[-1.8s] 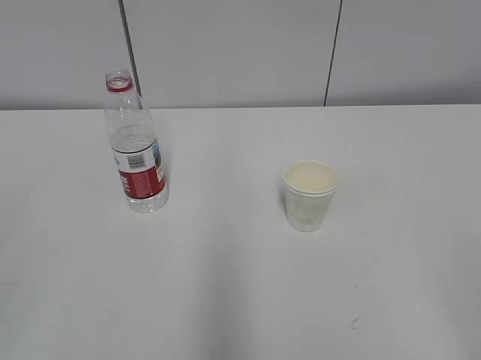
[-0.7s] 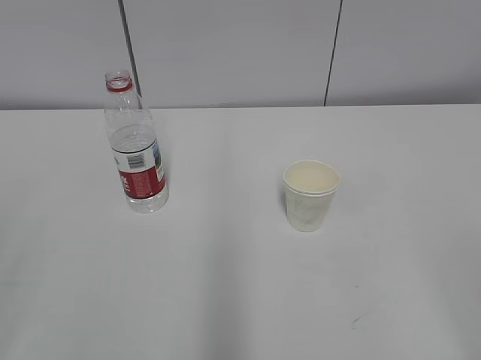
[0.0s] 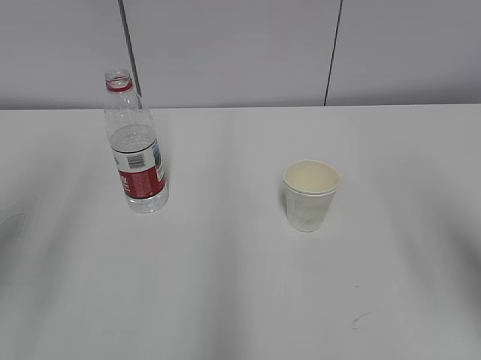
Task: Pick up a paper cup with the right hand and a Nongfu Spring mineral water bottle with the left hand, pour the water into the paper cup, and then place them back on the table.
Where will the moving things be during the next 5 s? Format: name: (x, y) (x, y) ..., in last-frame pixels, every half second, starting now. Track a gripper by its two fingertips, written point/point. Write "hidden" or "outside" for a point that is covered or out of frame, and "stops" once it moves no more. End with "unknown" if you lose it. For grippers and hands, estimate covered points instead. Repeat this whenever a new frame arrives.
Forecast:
robot's left gripper: outside outside/(17, 121) (16, 125)/(51, 131) (19, 123)/(53, 129) (19, 123)/(53, 129) (19, 124)/(53, 130) (20, 126)/(54, 133) (20, 126)/(54, 133) (20, 126)/(54, 133) (21, 130)/(55, 136) (33, 138)/(66, 147)
robot's right gripper: outside (472, 163)/outside (397, 181)/(439, 163) (344, 199)/(377, 184) (344, 215)/(376, 200) (347, 212)/(380, 199) (330, 219)/(363, 206) (309, 208)/(339, 196) (292, 209)/(318, 193) (289, 205)/(314, 189) (293, 202)/(314, 190)

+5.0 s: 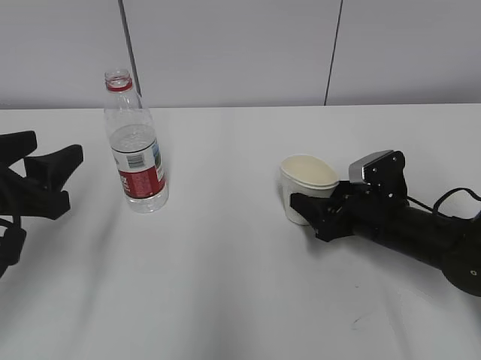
clear water bottle with red label: (136, 148) (136, 148) (136, 147) (135, 142) (137, 139) (139, 138) (138, 134) (132, 133) (127, 132) stops
white paper cup: (307, 188) (310, 186) (310, 186) (310, 186) (296, 192) (281, 199) (258, 198) (229, 192) (215, 187) stops
robot's left gripper: (36, 140)/(69, 150) (67, 162)/(102, 171) (111, 169)/(142, 178) (131, 145)/(160, 151) (139, 146)/(161, 152) (142, 144)/(164, 154) (138, 135)/(158, 151) (130, 124)/(147, 146) (130, 123)/(143, 148) (130, 120)/(140, 147) (127, 117)/(134, 145)
robot's right gripper: (294, 201)/(315, 189) (297, 197)/(319, 186) (297, 197)/(319, 186) (297, 197)/(319, 186) (297, 198)/(318, 187) (283, 213)/(302, 198) (247, 213)/(263, 195) (223, 204)/(239, 184) (206, 200)/(223, 179) stops

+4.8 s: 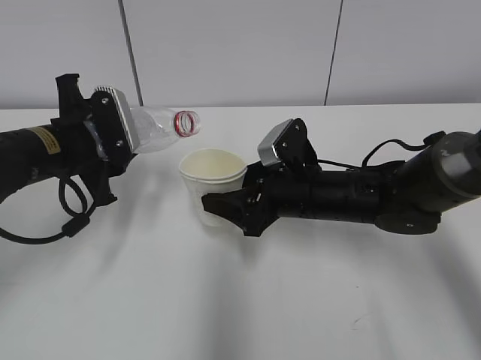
robot's left gripper: (127, 118)/(135, 145) (128, 117)/(134, 145) (129, 110)/(134, 138) (128, 107)/(131, 135) (134, 102)/(136, 130) (133, 100)/(135, 128) (130, 99)/(132, 127) stops

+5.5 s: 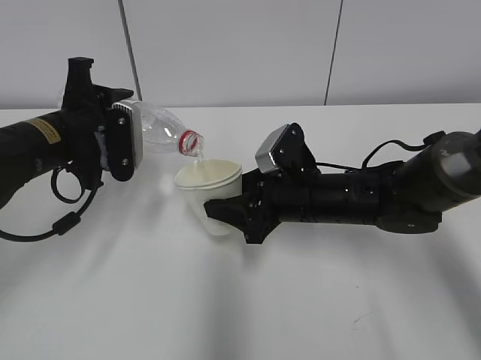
clear water bottle with red label: (125, 123) (125, 123) (125, 123) (125, 123) (125, 123) (124, 122) (124, 121) (121, 120) (118, 116) (115, 113) (114, 126)
white paper cup: (213, 195) (213, 196) (213, 196) (213, 196) (213, 195) (213, 193) (213, 191) (218, 180) (226, 164) (233, 151) (242, 133)
robot's left gripper: (129, 98)/(131, 126) (129, 98)/(131, 126) (129, 99)/(131, 126) (129, 99)/(130, 126) (128, 99)/(129, 126) (125, 98)/(127, 125) (126, 98)/(129, 126) (123, 99)/(129, 126) (112, 101)/(128, 125) (106, 113)/(131, 126) (109, 132)/(134, 136)
robot's right gripper: (209, 207)/(222, 189) (209, 207)/(222, 189) (209, 207)/(222, 189) (209, 207)/(222, 189) (209, 207)/(222, 189) (209, 206)/(221, 188) (209, 201)/(223, 184) (212, 190)/(226, 175) (220, 169)/(237, 158) (225, 160)/(243, 149) (232, 140)/(251, 131)

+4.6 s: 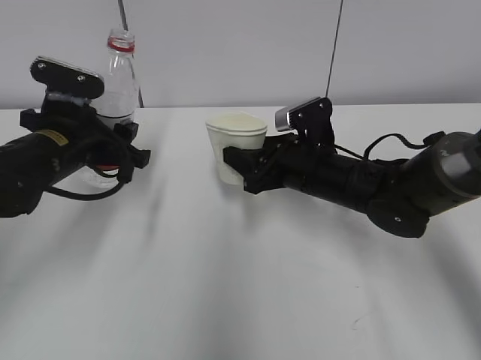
clear water bottle with red label: (114, 114) (113, 131) (114, 135) (116, 135) (117, 135) (119, 134) (119, 134) (119, 134) (119, 134) (119, 135) (116, 136)
white paper cup: (237, 147) (245, 128) (278, 115) (304, 125) (305, 148) (308, 151) stops
robot's left gripper: (107, 120)/(132, 128) (110, 137)/(135, 140) (111, 140)/(136, 142) (112, 139)/(137, 142) (114, 139)/(139, 142) (116, 139)/(141, 142) (117, 139)/(141, 142) (117, 139)/(141, 142) (117, 139)/(141, 142) (117, 139)/(141, 142) (112, 139)/(146, 144)
robot's right gripper: (228, 152)/(246, 143) (236, 136)/(255, 127) (267, 122)/(289, 117) (293, 130)/(315, 127) (296, 155)/(318, 151) (298, 160)/(320, 157) (296, 163)/(322, 158) (297, 168)/(326, 163) (311, 172)/(342, 167) (331, 162)/(365, 156) (331, 156)/(365, 151)

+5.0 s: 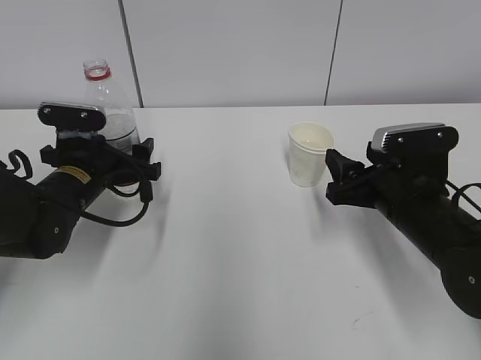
robot's left gripper: (112, 139)/(146, 144) (106, 122)/(143, 128) (90, 91)/(129, 96) (66, 38)/(111, 42) outside (15, 10)/(56, 9) outside outside outside outside outside
robot's right gripper: (331, 156)/(365, 151) (330, 153)/(364, 147) (339, 117)/(375, 111) (331, 74)/(369, 69) (315, 41)/(353, 36) (333, 25)/(373, 21) (356, 69)/(398, 63) (381, 83)/(425, 74) (427, 101)/(476, 94) outside outside

